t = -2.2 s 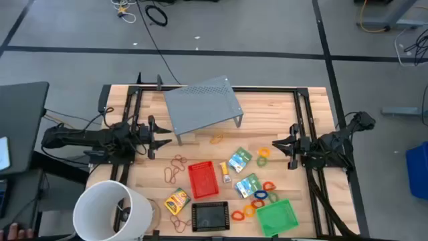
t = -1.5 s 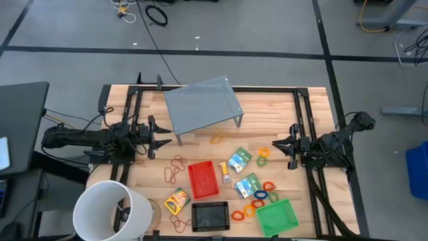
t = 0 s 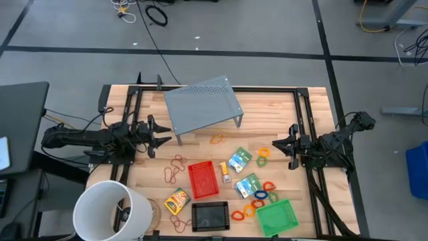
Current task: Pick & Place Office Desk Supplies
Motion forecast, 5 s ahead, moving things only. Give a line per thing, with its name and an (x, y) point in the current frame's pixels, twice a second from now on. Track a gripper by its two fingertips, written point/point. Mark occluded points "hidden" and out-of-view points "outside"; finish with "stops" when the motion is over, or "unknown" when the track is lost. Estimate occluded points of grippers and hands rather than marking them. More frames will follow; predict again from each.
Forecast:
yellow hair tie: (264, 153) (264, 153) (264, 153) hidden hidden hidden hidden hidden hidden hidden (204, 184)
robot's right gripper: (272, 144)/(272, 142) (271, 143)/(271, 139) (264, 146)/(266, 136) (267, 158)/(266, 149) (266, 158)/(265, 150) (267, 160)/(265, 152) (265, 157)/(265, 156) (254, 154)/(254, 154) (225, 170)/(225, 170) (211, 182)/(211, 182) (207, 183)/(205, 180)

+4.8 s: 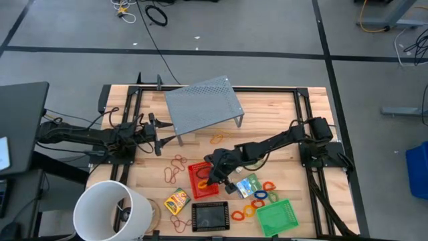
green hair tie: (261, 161) (261, 161) (261, 161) hidden hidden hidden hidden hidden (207, 180) (208, 186) (209, 187)
robot's right gripper: (207, 185)/(207, 184) (208, 183)/(204, 176) (232, 167)/(229, 159) (256, 162)/(255, 154) (260, 168)/(259, 160) (259, 166)/(259, 166) (255, 171)/(255, 171) (221, 176)/(221, 176) (207, 183)/(207, 183) (208, 183)/(204, 176) (227, 178)/(224, 169)

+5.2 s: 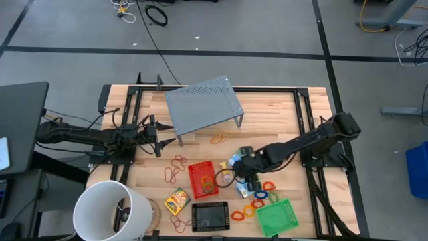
red hair tie: (269, 186) hidden hidden hidden hidden hidden (218, 173) (207, 173) (206, 177) (207, 183) (207, 183)
robot's right gripper: (243, 177)/(241, 168) (261, 181)/(261, 173) (269, 185)/(269, 176) (268, 180)/(268, 175) (269, 169)/(269, 169) (245, 164)/(245, 164) (213, 175)/(213, 175) (205, 176)/(205, 176) (207, 181)/(203, 172) (218, 181)/(215, 172) (249, 185)/(249, 176)

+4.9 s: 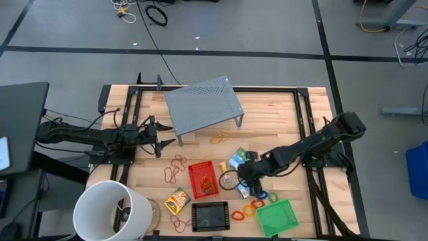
blue hair tie: (261, 195) (261, 195) hidden hidden hidden hidden hidden (215, 179) (210, 180) (201, 179) (197, 177)
green hair tie: (273, 197) (273, 197) (273, 197) hidden hidden hidden (287, 200) stops
robot's right gripper: (244, 183)/(244, 174) (263, 191)/(264, 182) (262, 192)/(263, 183) (263, 195)/(264, 186) (263, 192)/(264, 188) (278, 185)/(278, 185) (262, 175)/(262, 175) (228, 168)/(228, 168) (208, 179)/(208, 179) (210, 183)/(207, 176) (228, 196)/(225, 186)

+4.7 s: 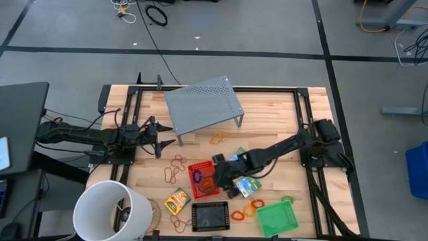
red hair tie: (238, 216) (238, 216) (238, 216) hidden hidden hidden (228, 195) (213, 182) (207, 181) stops
robot's right gripper: (216, 187)/(212, 177) (234, 204)/(232, 194) (235, 211)/(232, 201) (237, 215)/(234, 206) (236, 210)/(235, 208) (238, 206)/(238, 206) (225, 189)/(225, 189) (209, 179)/(209, 179) (210, 185)/(207, 177) (229, 205)/(226, 196) (245, 209)/(243, 200)

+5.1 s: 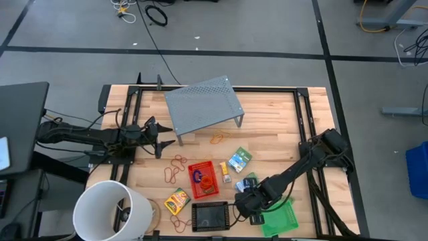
robot's right gripper: (247, 209)/(246, 200) (250, 209)/(248, 201) (250, 204)/(249, 203) (244, 205)/(244, 205) (218, 186)/(218, 186) (205, 177)/(204, 175) (210, 185)/(206, 176) (241, 192)/(240, 183) (261, 194)/(261, 185) (262, 201)/(262, 192) (261, 200)/(260, 191)

